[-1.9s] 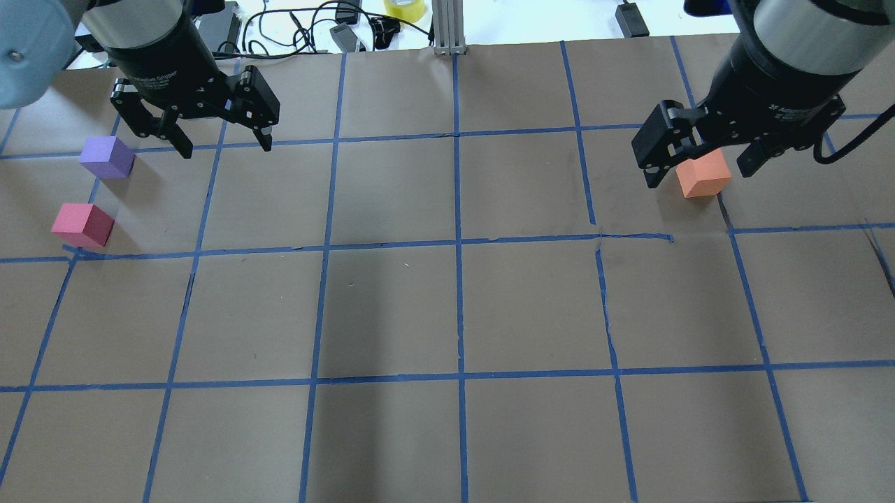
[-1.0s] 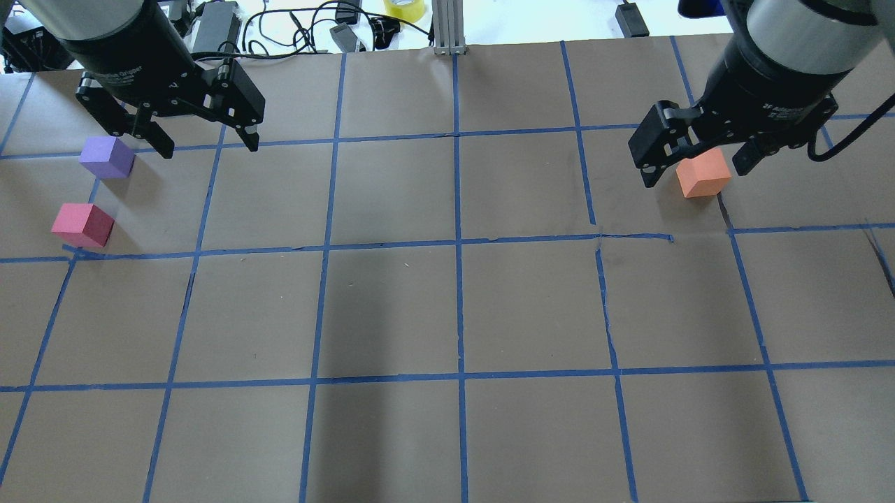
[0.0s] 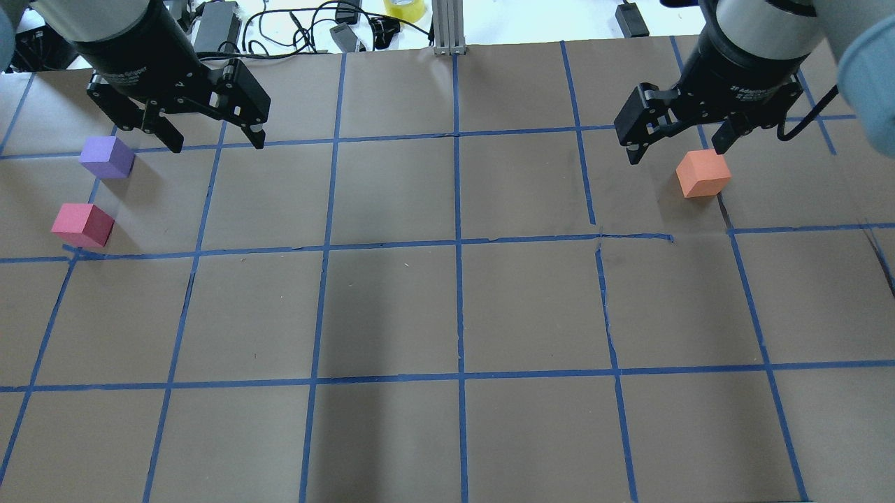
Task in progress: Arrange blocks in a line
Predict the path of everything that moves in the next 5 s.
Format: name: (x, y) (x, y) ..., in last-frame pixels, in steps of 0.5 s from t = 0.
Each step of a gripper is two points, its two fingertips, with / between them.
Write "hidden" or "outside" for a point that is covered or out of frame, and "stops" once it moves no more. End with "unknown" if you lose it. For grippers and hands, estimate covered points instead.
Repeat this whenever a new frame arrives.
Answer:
orange block: (703, 173) (703, 173) (703, 173) (703, 173) (703, 173) (703, 173) (703, 173) (706, 171) (710, 165) (708, 160) (697, 154)
robot's right gripper: (635, 157)/(713, 148) (637, 156)/(715, 147) (658, 135)/(727, 129) (679, 133)/(736, 130) (690, 147)/(743, 144) (687, 161)/(738, 158) (682, 168)/(731, 166) (688, 170)/(736, 168) (695, 163)/(725, 160) (697, 159)/(726, 156) (686, 151)/(715, 149)

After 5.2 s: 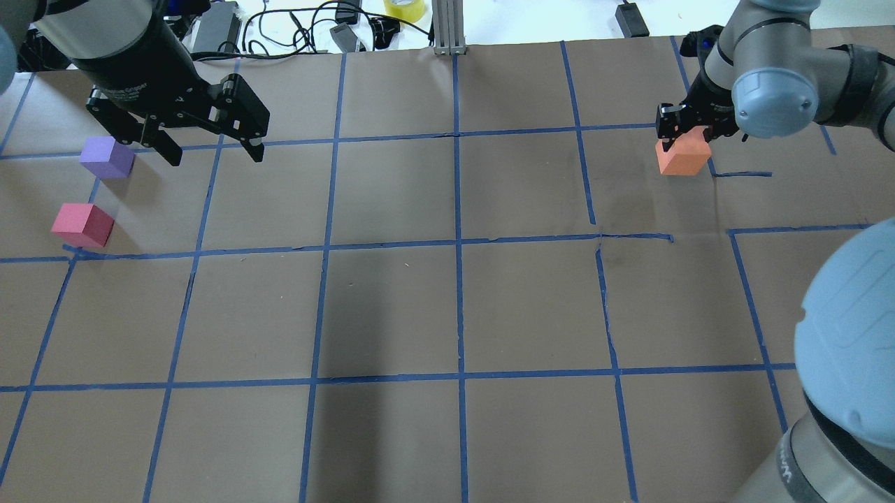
orange block: (684, 151) (630, 144) (572, 137) (518, 136) (474, 142) (438, 156) (423, 168) (409, 181) (399, 190) stops
robot's right gripper: (667, 147)/(697, 146) (619, 141)/(649, 143) (558, 127)/(589, 133) (496, 126)/(526, 134) (453, 134)/(482, 142) (424, 149)/(453, 157) (405, 167)/(433, 175) (399, 177)/(427, 185) (391, 175)/(437, 188) (398, 155)/(445, 169) (445, 131)/(496, 139)

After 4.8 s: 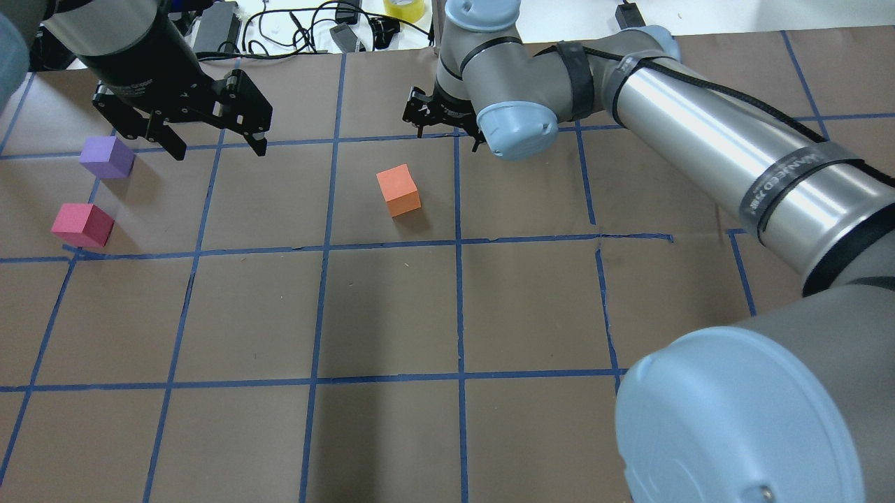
orange block: (399, 190) (399, 190) (399, 190) (399, 190) (399, 190) (399, 191) (399, 191) (392, 182) (353, 169) (252, 168) (150, 167)
robot's left gripper: (187, 155)/(261, 149) (205, 140)/(273, 136) (246, 137)/(304, 131) (302, 155)/(351, 140) (359, 173)/(403, 154) (375, 189)/(418, 170) (379, 195)/(418, 181) (382, 184)/(407, 177) (294, 159)/(319, 158) (169, 156)/(193, 157) (78, 160)/(102, 161)
robot's right gripper: (426, 134)/(475, 147) (492, 131)/(547, 131) (568, 149)/(630, 145) (603, 164)/(673, 159) (614, 161)/(686, 157) (623, 167)/(697, 164) (628, 167)/(704, 164) (620, 166)/(695, 165) (616, 165)/(692, 166) (619, 167)/(695, 168) (624, 170)/(701, 170)

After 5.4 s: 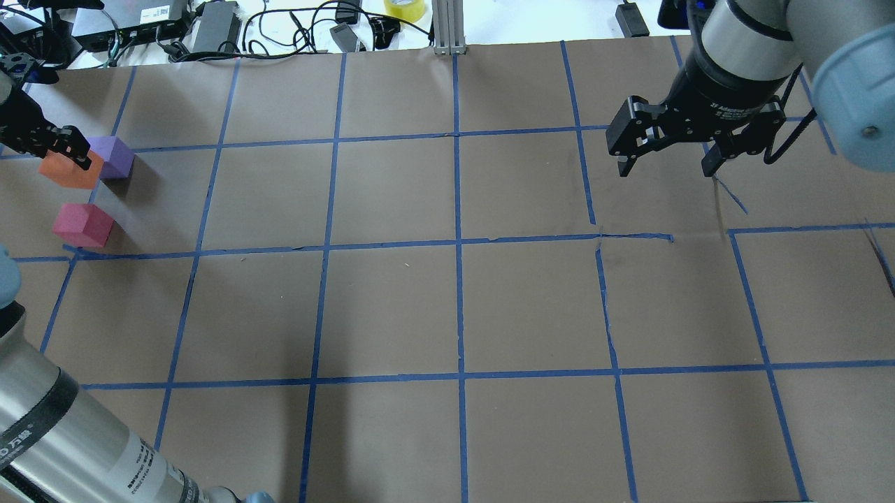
orange block: (71, 166) (79, 173) (86, 179) (94, 186) stops
robot's left gripper: (64, 166)/(89, 167) (70, 174)/(94, 175) (81, 181)/(104, 182) (87, 186)/(110, 187) (92, 191)/(115, 191) (92, 192)/(115, 192) (89, 193)/(112, 193) (78, 193)/(118, 193) (60, 171)/(104, 173) outside/(51, 134) outside

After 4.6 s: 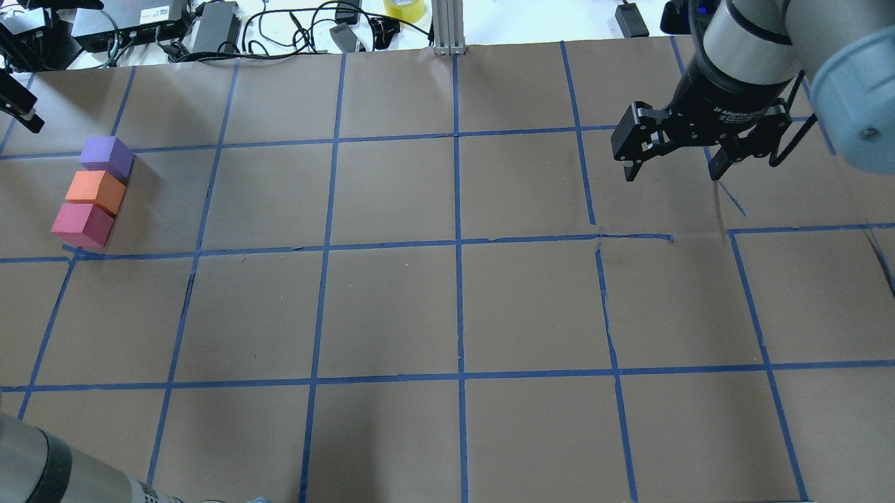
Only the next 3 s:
robot's left gripper: outside/(42, 131) outside (18, 138)/(92, 128) (182, 139)/(257, 121) (232, 156)/(305, 143) stops

